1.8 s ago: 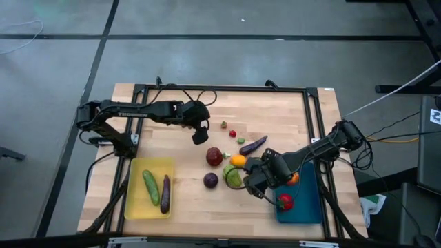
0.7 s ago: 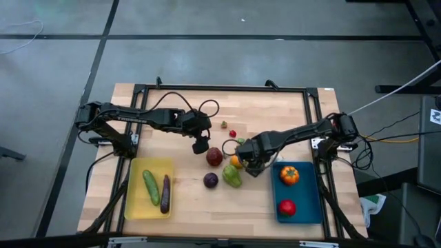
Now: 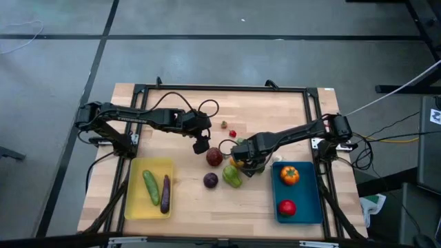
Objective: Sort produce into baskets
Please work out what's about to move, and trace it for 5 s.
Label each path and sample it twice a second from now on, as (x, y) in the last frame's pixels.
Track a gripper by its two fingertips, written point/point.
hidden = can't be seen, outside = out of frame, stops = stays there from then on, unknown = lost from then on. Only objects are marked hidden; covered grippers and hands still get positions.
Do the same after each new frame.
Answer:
robot's left gripper: (207, 128)/(210, 139) (207, 128)/(210, 139) (207, 128)/(210, 139) (207, 128)/(211, 139) (209, 128)/(213, 138) (209, 128)/(213, 138) (211, 138)/(213, 149) (213, 157)/(212, 169) (212, 158)/(212, 171) (218, 164)/(217, 177) (222, 169)/(223, 181)
robot's right gripper: (251, 168)/(261, 155) (253, 169)/(262, 156) (254, 169)/(262, 158) (257, 169)/(262, 160) (269, 186)/(271, 175) (285, 197)/(287, 185) (286, 196)/(287, 185) (285, 199)/(288, 182) (285, 200)/(288, 181) (274, 212)/(277, 193) (268, 216)/(271, 197)

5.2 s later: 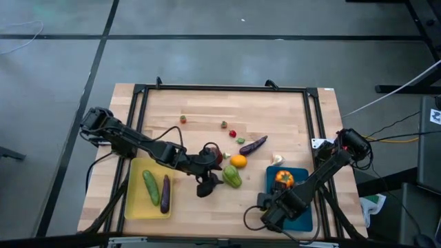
robot's left gripper: (222, 171)/(223, 183) (220, 167)/(222, 178) (218, 165)/(221, 181) (207, 167)/(211, 184) (205, 171)/(209, 189) (210, 172)/(214, 189) (210, 170)/(215, 187) (208, 171)/(212, 187) (207, 171)/(210, 183) (190, 167)/(193, 179) (155, 167)/(160, 179)
robot's right gripper: (268, 218)/(271, 199) (268, 218)/(271, 199) (269, 218)/(271, 199) (271, 220)/(272, 201) (270, 221)/(271, 202) (265, 211)/(267, 193) (265, 202)/(266, 184) (254, 188)/(257, 170) (263, 173)/(267, 155) (269, 154)/(276, 136) (269, 142)/(277, 124)

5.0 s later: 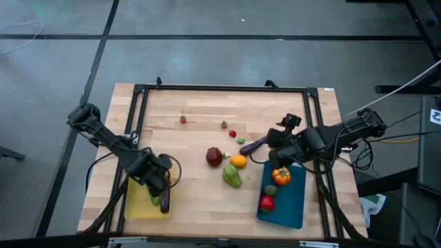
robot's left gripper: (155, 167)/(160, 179) (153, 170)/(158, 182) (157, 172)/(161, 187) (158, 171)/(163, 188) (162, 173)/(167, 189) (162, 173)/(167, 189) (162, 173)/(167, 189) (162, 173)/(168, 189) (164, 171)/(169, 187) (164, 171)/(170, 187) (167, 171)/(173, 187)
robot's right gripper: (269, 142)/(277, 124) (273, 140)/(281, 122) (273, 145)/(280, 127) (273, 148)/(282, 133) (271, 149)/(284, 141) (270, 154)/(285, 149) (269, 161)/(283, 157) (271, 162)/(283, 159) (276, 161)/(281, 159) (270, 157)/(276, 154) (253, 150)/(258, 147)

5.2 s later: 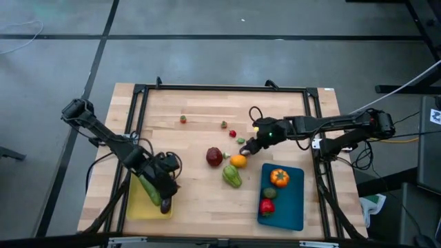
white garlic bulb: (246, 152) (236, 141) (231, 128) (231, 128) (231, 128) (231, 128) (231, 129) (224, 138) (213, 153) (207, 163) hidden
robot's left gripper: (175, 172)/(180, 188) (202, 155)/(205, 173) (214, 128)/(222, 147) (225, 121)/(234, 140) (232, 121)/(240, 137) (233, 124)/(238, 133) (234, 125)/(238, 134) (234, 127)/(239, 136) (229, 144)/(232, 154) (187, 172)/(188, 181) (153, 168)/(155, 177)
robot's right gripper: (244, 147)/(249, 145) (232, 140)/(235, 138) (228, 126)/(230, 124) (227, 122)/(229, 121) (228, 123)/(229, 122) (228, 124)/(230, 123) (228, 126)/(230, 125) (228, 128)/(232, 125) (229, 135)/(231, 128) (235, 142)/(239, 134) (236, 142)/(240, 134)

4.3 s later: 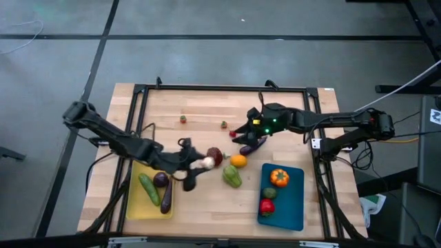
white garlic bulb: (207, 163) hidden hidden hidden hidden hidden hidden hidden hidden (140, 167) (140, 167)
robot's left gripper: (209, 160)/(210, 170) (158, 172)/(160, 180) (153, 167)/(155, 176) (150, 169)/(152, 178) (150, 171)/(151, 180) (150, 172)/(151, 181) (149, 172)/(152, 180) (148, 172)/(152, 184) (151, 171)/(154, 184) (156, 174)/(159, 186) (167, 174)/(171, 186)
robot's right gripper: (232, 140)/(235, 132) (236, 142)/(240, 134) (236, 142)/(240, 134) (236, 142)/(240, 134) (236, 141)/(240, 133) (236, 142)/(240, 133) (236, 142)/(240, 133) (236, 142)/(240, 133) (232, 147)/(237, 135) (227, 158)/(232, 146) (237, 178)/(242, 167)

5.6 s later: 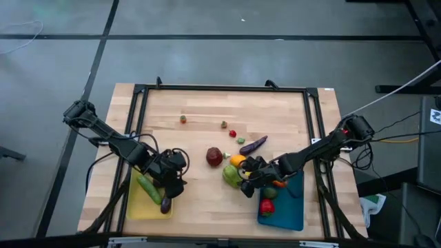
dark green avocado: (269, 193) (269, 193) (280, 186) stops
light green chayote: (232, 176) (232, 176) (232, 176) (232, 176) (232, 176) (232, 176) (231, 175) (229, 174) (228, 173) (222, 173) (212, 175)
teal tray: (281, 197) (281, 196) (291, 186) stops
orange bell pepper: (279, 178) (279, 177) hidden hidden hidden hidden hidden hidden (280, 168) stops
red tomato: (267, 207) (267, 207) (290, 199) (292, 201) (290, 203) stops
robot's left gripper: (183, 171)/(187, 183) (184, 170)/(187, 182) (184, 170)/(188, 182) (184, 170)/(188, 182) (184, 170)/(187, 182) (184, 170)/(187, 182) (184, 169)/(187, 182) (184, 169)/(188, 181) (184, 168)/(188, 181) (192, 172)/(195, 185) (192, 175)/(199, 183)
robot's right gripper: (236, 183)/(243, 173) (237, 185)/(243, 174) (242, 190)/(249, 180) (237, 185)/(244, 174) (233, 185)/(240, 174) (233, 186)/(240, 175) (231, 184)/(239, 173) (230, 180)/(237, 171) (231, 177)/(236, 172) (229, 180)/(232, 174) (214, 180)/(216, 172)

